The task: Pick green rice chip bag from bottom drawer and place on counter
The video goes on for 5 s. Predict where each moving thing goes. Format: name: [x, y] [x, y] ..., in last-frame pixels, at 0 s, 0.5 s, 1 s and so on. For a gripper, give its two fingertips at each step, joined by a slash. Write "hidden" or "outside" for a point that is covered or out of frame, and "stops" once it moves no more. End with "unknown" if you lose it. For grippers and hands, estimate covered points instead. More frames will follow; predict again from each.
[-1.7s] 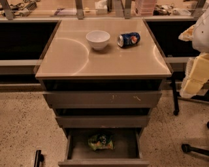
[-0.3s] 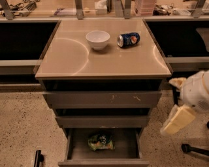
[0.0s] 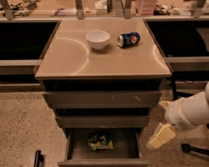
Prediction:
robot gripper with yellow fingers: [159, 103]/[148, 146] [161, 107]/[146, 148] [159, 125]/[142, 163] [155, 133]/[137, 166] [154, 136]/[136, 166] [150, 132]/[133, 160] [146, 131]/[130, 156] [143, 131]/[127, 154] [138, 134]/[123, 155] [132, 138]/[117, 156] [125, 140]/[111, 157]

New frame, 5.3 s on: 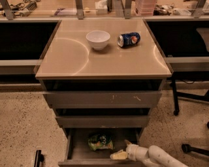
green rice chip bag: [101, 141] [101, 141] [101, 141] [101, 141] [101, 141] [100, 141] [99, 142] [97, 143] [96, 144] [95, 145] [94, 147]
robot gripper with yellow fingers: [125, 140]/[111, 157] [123, 140]/[109, 156] [118, 137]/[104, 154] [113, 136]/[100, 152] [110, 137]/[98, 153] [107, 138]/[99, 150] [104, 140]/[100, 148] [101, 143]/[99, 147] [101, 144]/[100, 147] [102, 144]/[101, 147] [103, 143]/[102, 146]

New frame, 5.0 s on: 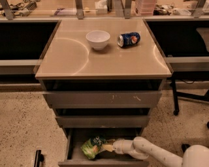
green rice chip bag: [94, 147] [91, 144] [88, 140] [85, 138] [78, 137] [73, 136] [70, 133] [72, 131] [76, 126] [79, 122] [84, 118]
robot gripper with yellow fingers: [103, 143]/[102, 146] [102, 140]/[101, 143] [100, 134]/[99, 137] [98, 132]/[97, 135] [90, 131]/[89, 134] [84, 129]/[83, 133] [82, 127]/[80, 130] [83, 124]/[82, 128] [86, 117]/[86, 122] [89, 113]/[88, 117] [93, 108]/[92, 113]

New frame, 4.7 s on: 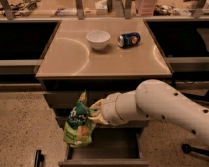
green rice chip bag: [79, 122] [86, 115] [97, 103] [108, 90] [112, 83] [113, 76] [117, 60] [121, 46] [125, 45] stops
robot gripper with yellow fingers: [89, 113]/[88, 117] [95, 106]/[95, 111] [106, 92]/[105, 98] [116, 78]/[115, 85] [121, 71]/[120, 79] [121, 64]/[120, 71] [123, 46]/[122, 53] [126, 30]/[125, 38] [130, 31]/[130, 38] [132, 32]/[131, 39] [132, 33]/[131, 39]

